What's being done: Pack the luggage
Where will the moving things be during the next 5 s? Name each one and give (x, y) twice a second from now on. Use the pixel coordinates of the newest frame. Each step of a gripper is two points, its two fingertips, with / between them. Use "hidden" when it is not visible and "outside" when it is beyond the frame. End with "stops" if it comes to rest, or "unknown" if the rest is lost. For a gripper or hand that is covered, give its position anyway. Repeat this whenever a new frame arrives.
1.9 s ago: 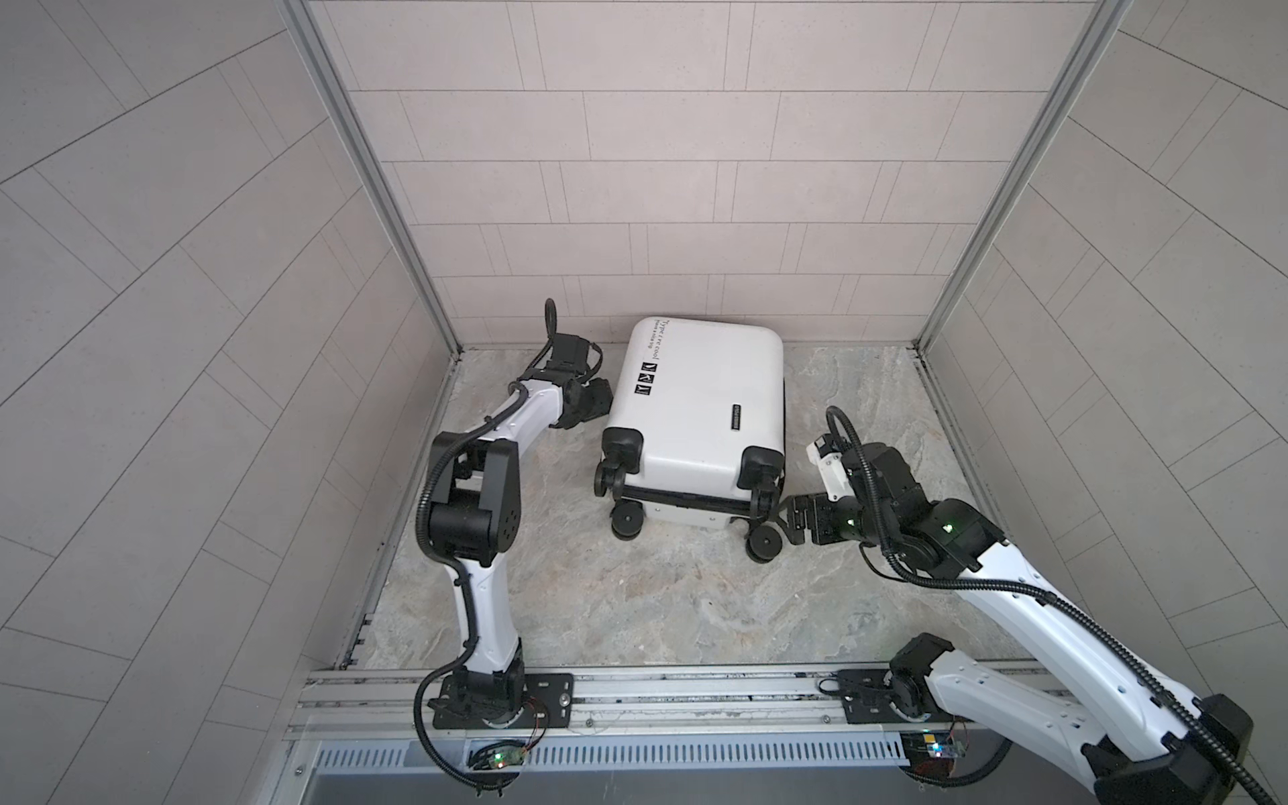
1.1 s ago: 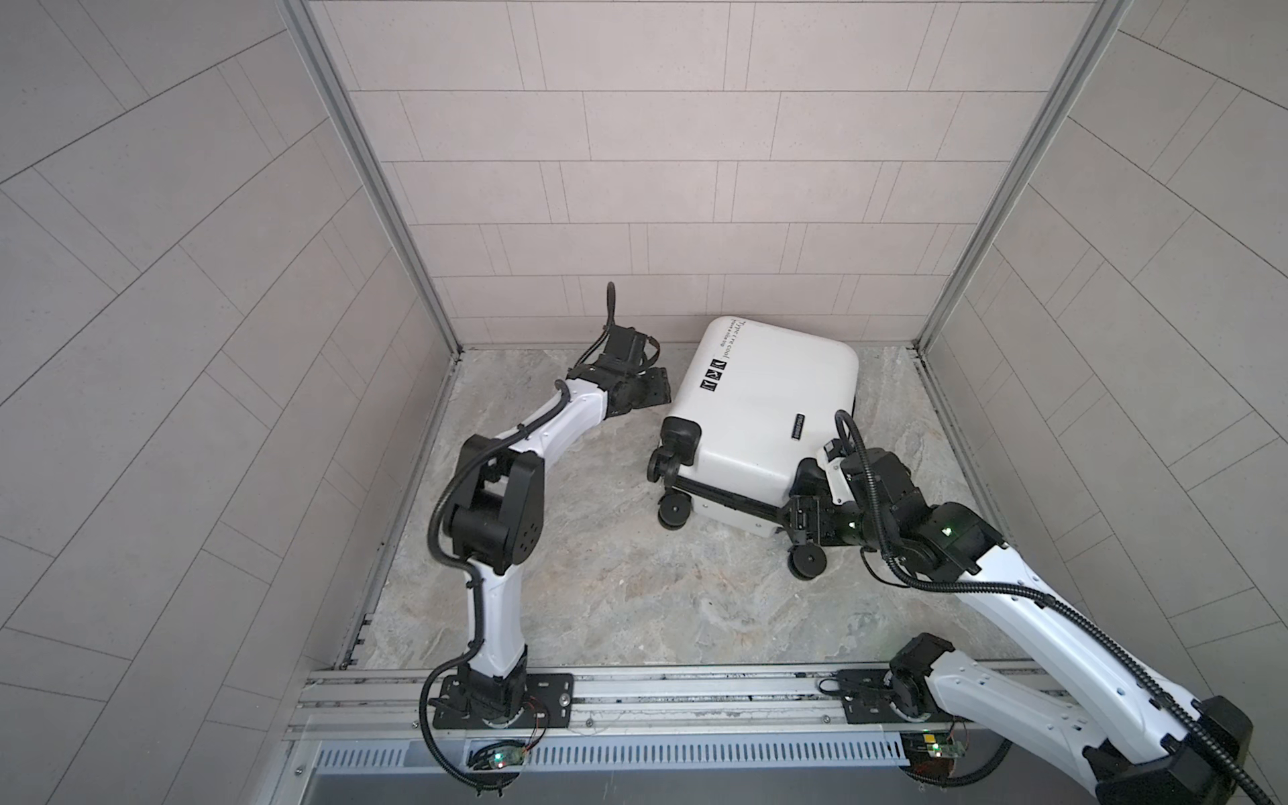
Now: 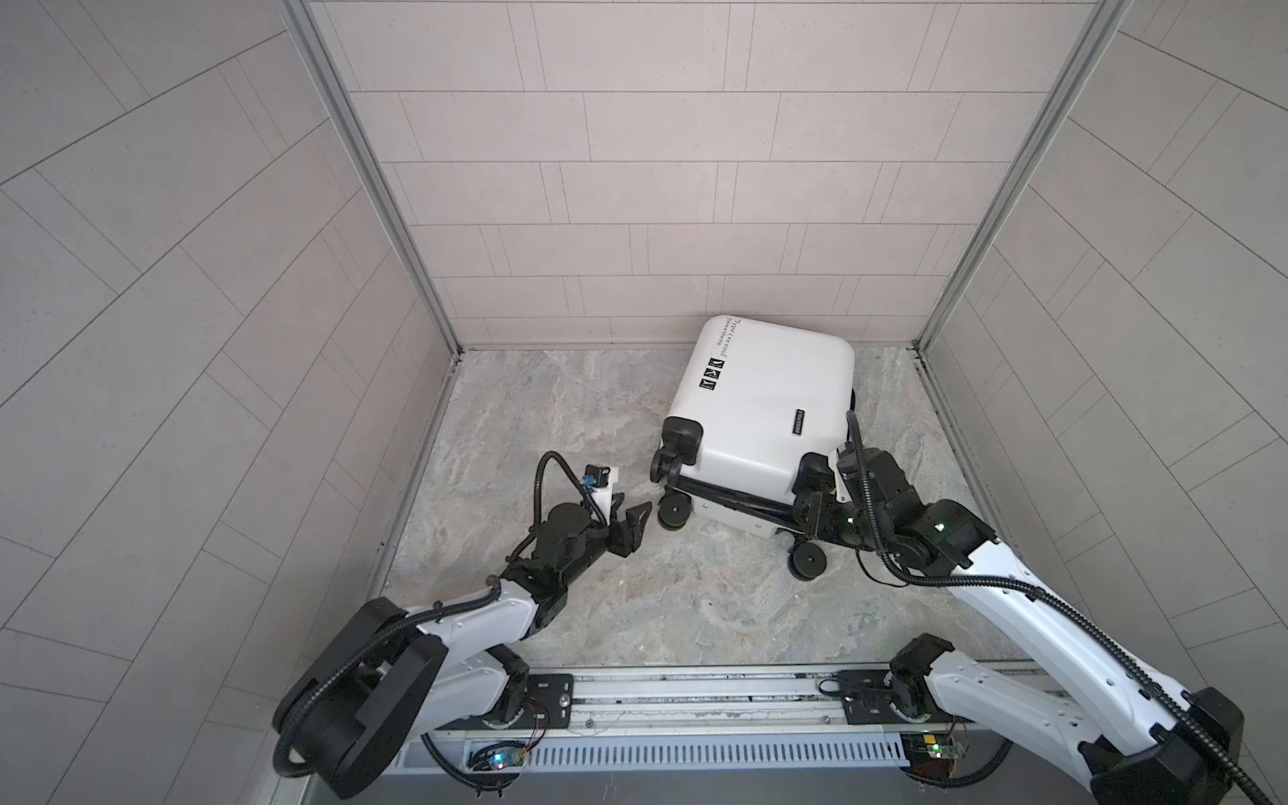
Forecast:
white wheeled suitcase: (759, 431) (757, 431) (757, 431) (757, 427) (756, 427) (752, 426) (739, 423) (724, 424) stops
left gripper: (652, 503)/(648, 507) (662, 501)/(658, 505) (662, 495)/(660, 499) (665, 491)/(663, 495) (665, 491)/(663, 495) (664, 494)/(663, 498) (677, 504)/(680, 508) (700, 512)/(704, 516) (729, 516)/(733, 520) (759, 522)/(763, 526) (776, 523)/(780, 527)
right gripper: (793, 501)/(791, 525) (793, 497)/(791, 521) (791, 495)/(789, 519) (791, 493)/(788, 517) (788, 491)/(786, 515) (786, 488)/(784, 512) stops

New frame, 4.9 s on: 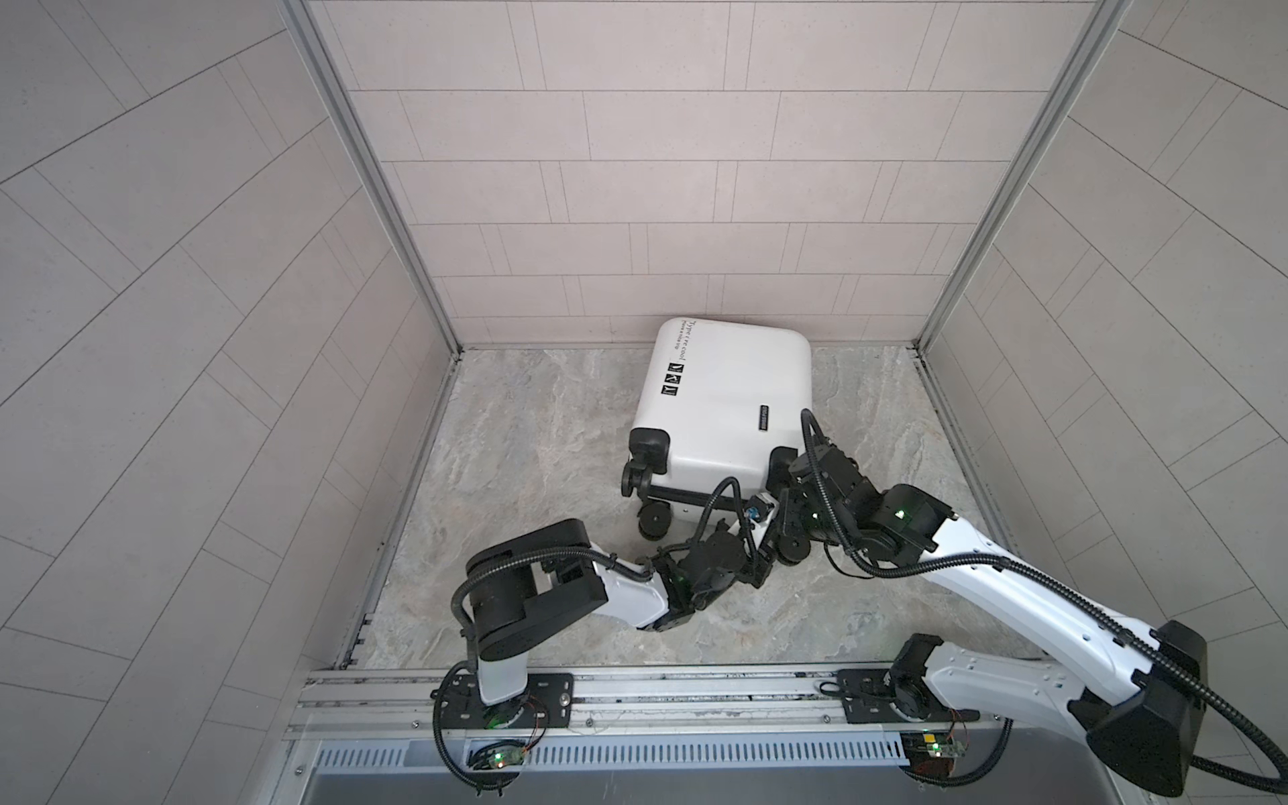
left gripper: (775, 523)/(779, 527) (785, 523)/(789, 527) (791, 524)/(795, 528) (784, 539)/(790, 547) (680, 500)/(703, 509) (663, 495)/(689, 506) stops
right gripper: (777, 487)/(775, 511) (785, 487)/(783, 511) (789, 488)/(787, 512) (794, 496)/(792, 520) (795, 521)/(793, 542) (792, 525)/(789, 542) (788, 525)/(785, 539) (782, 524)/(780, 534) stops

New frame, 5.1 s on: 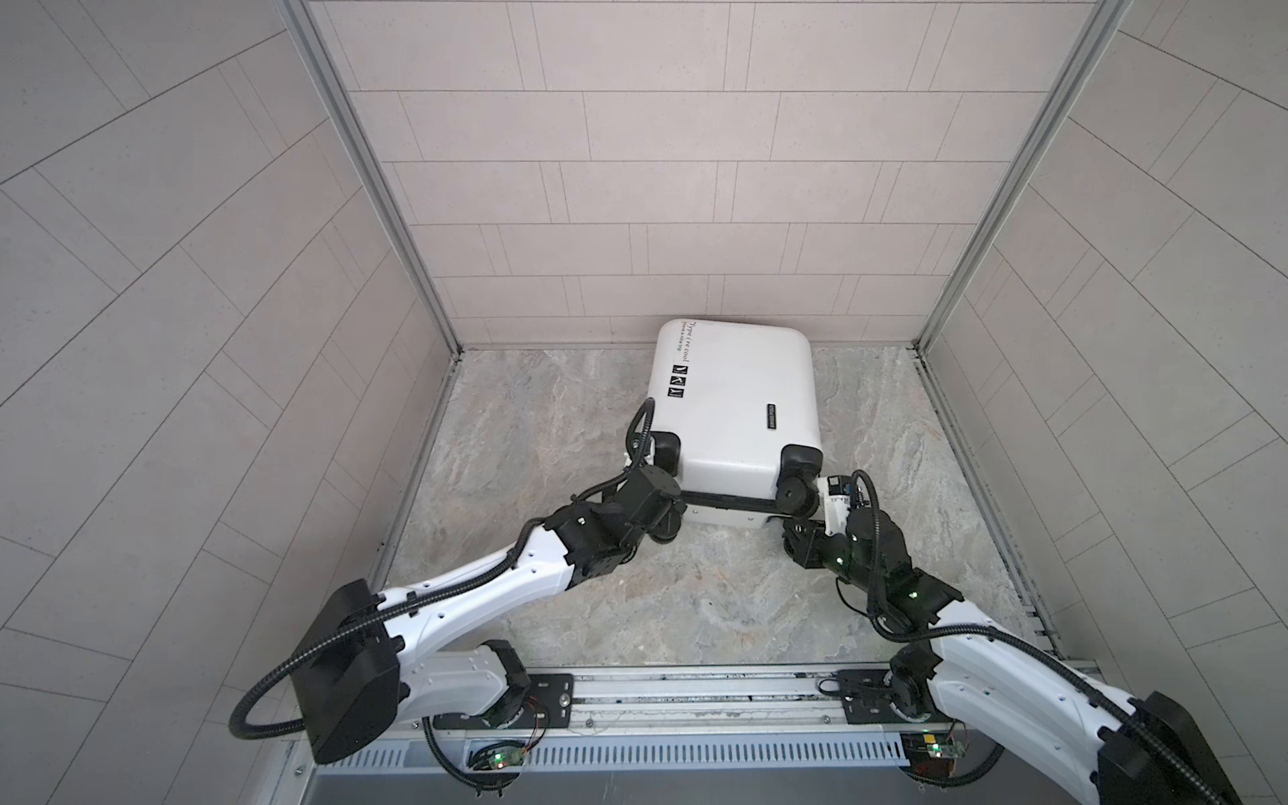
left gripper: (658, 493)/(684, 505) (660, 489)/(686, 501) (659, 486)/(685, 498) (658, 484)/(684, 496) (655, 480)/(681, 492) (651, 479)/(677, 491) (649, 479)/(668, 496) (648, 479)/(658, 501) (702, 505)/(718, 509) (696, 497)/(712, 501) (694, 497)/(710, 503)
right gripper: (783, 519)/(783, 527) (791, 523)/(789, 533) (798, 517)/(796, 527) (806, 510)/(804, 521) (813, 496)/(813, 505) (817, 482)/(817, 490) (818, 491)/(818, 498) (819, 505)/(819, 511) (809, 509)/(809, 515) (793, 517)/(793, 523) (771, 525)/(771, 531)

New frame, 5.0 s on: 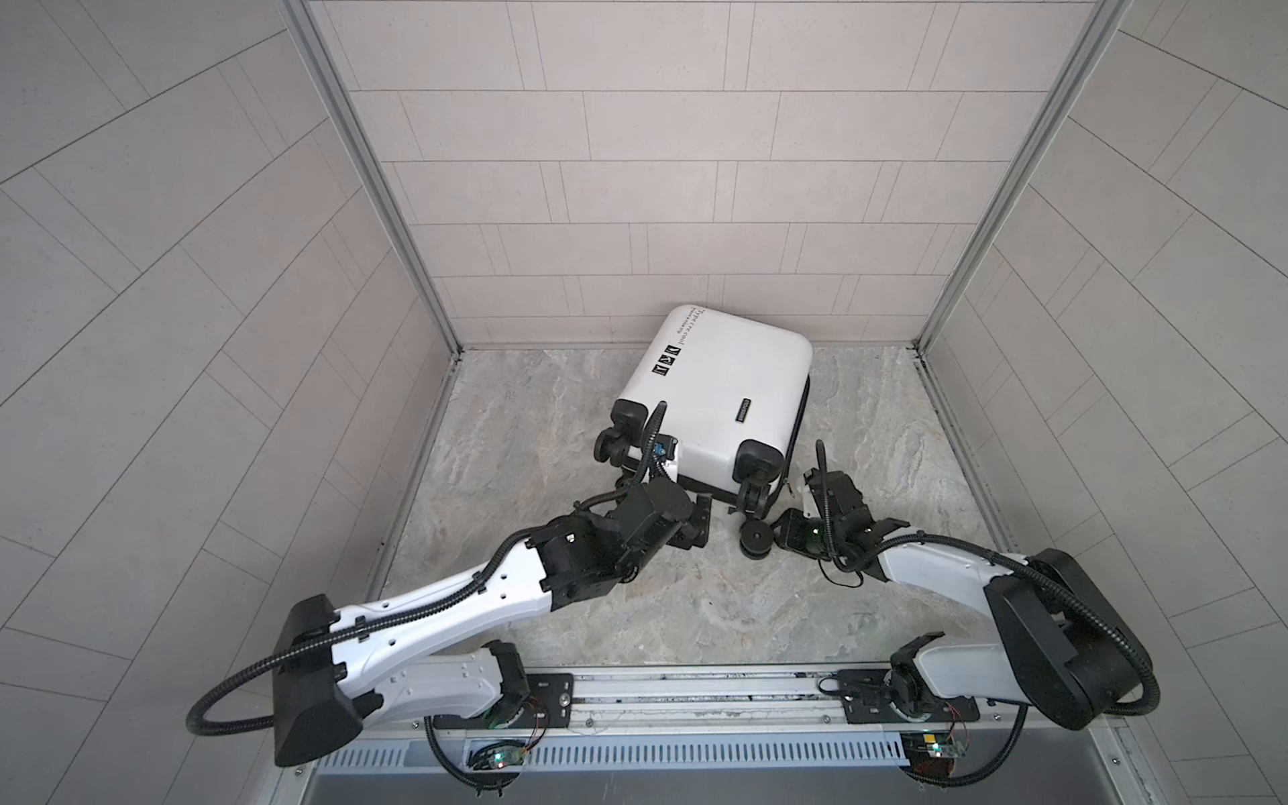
white wheeled suitcase: (712, 417) (704, 415) (702, 415) (702, 415) (702, 415) (702, 415) (701, 415) (692, 418) stops
left gripper: (694, 497)/(710, 503) (698, 504)/(716, 516) (707, 505)/(726, 520) (714, 495)/(735, 510) (714, 477)/(739, 494) (716, 474)/(740, 490) (713, 476)/(737, 492) (702, 483)/(726, 500) stops
right gripper: (771, 525)/(771, 531) (737, 532)/(737, 540) (747, 525)/(747, 533) (779, 522)/(779, 530) (789, 527)/(789, 535) (782, 517)/(782, 525) (764, 503)/(764, 509) (745, 503)/(745, 509) (752, 495)/(751, 502) (782, 486)/(782, 494) (769, 497)/(769, 505)

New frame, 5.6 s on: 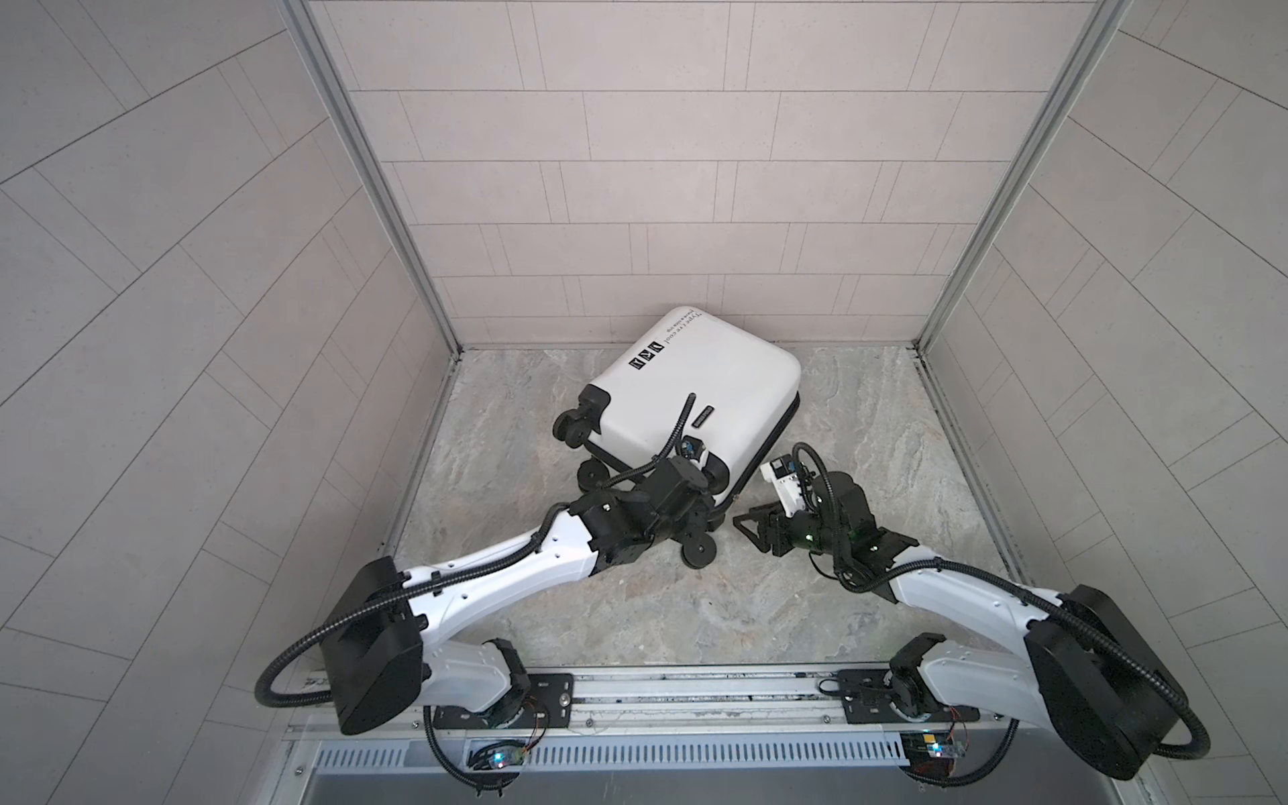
white wheeled suitcase: (686, 421) (686, 421) (684, 420) (682, 419) (682, 419) (682, 419) (681, 420) (672, 425) (664, 429) stops
left gripper: (694, 487)/(718, 505) (694, 486)/(718, 504) (693, 484)/(717, 502) (692, 483)/(717, 501) (692, 483)/(717, 501) (692, 483)/(717, 501) (690, 484)/(714, 502) (677, 492)/(702, 510) (668, 497)/(693, 515) stops
right gripper: (732, 517)/(732, 523) (725, 507)/(725, 514) (726, 502)/(726, 509) (728, 499)/(728, 505) (731, 497)/(731, 503) (742, 488)/(742, 494) (751, 478)/(751, 484) (751, 482)/(751, 489) (747, 490)/(747, 499) (739, 495)/(739, 503) (722, 495)/(720, 505)

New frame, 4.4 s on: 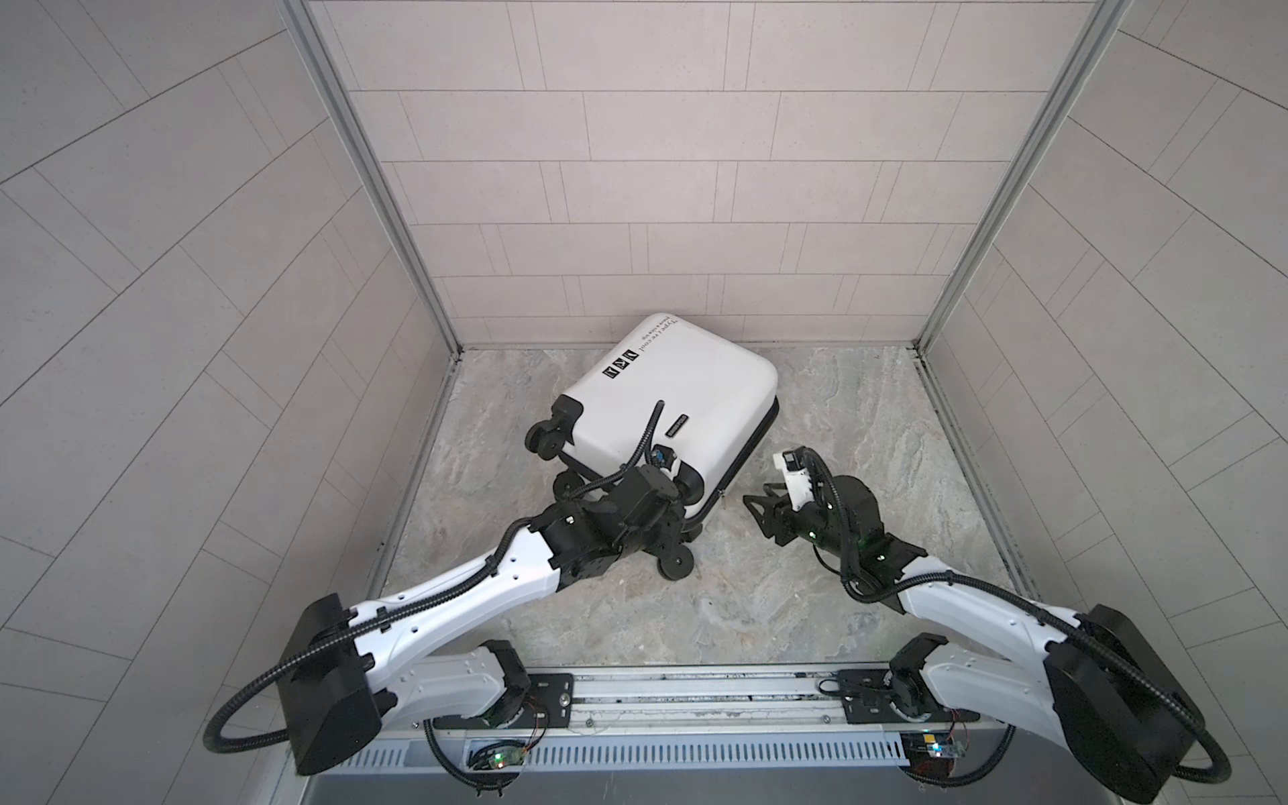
white wheeled suitcase: (662, 429) (661, 429) (660, 429) (660, 429) (660, 429) (659, 429) (658, 431) (656, 432) (646, 436) (633, 440) (620, 445)
left gripper: (666, 497)/(690, 515) (665, 497)/(689, 515) (664, 497)/(688, 515) (664, 497)/(688, 515) (663, 497)/(687, 515) (661, 498)/(685, 516) (657, 500)/(681, 518) (655, 503)/(679, 521) (646, 507)/(670, 525) (636, 512)/(660, 530) (626, 517)/(650, 535)
right gripper: (743, 495)/(743, 503) (725, 495)/(724, 504) (714, 494)/(712, 504) (717, 491)/(715, 500) (726, 483)/(724, 490) (742, 469)/(740, 475) (757, 449)/(756, 455) (768, 429)/(768, 436) (771, 411)/(770, 419) (771, 394)/(770, 402) (771, 376)/(769, 384)

